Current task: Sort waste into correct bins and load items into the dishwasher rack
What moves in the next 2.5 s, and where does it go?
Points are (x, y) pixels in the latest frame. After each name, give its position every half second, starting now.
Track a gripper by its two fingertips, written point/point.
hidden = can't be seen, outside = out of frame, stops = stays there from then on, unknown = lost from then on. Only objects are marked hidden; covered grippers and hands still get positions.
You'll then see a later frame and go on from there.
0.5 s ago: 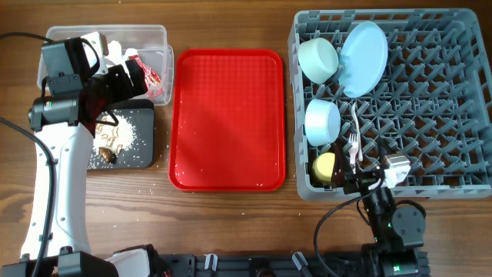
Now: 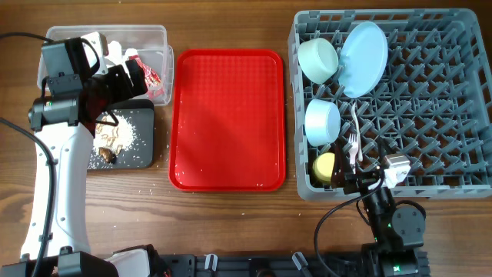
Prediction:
robot's left gripper: (104, 83)/(143, 73) (108, 87)/(153, 82) (125, 138)/(167, 140) (130, 146)/(170, 148) stops

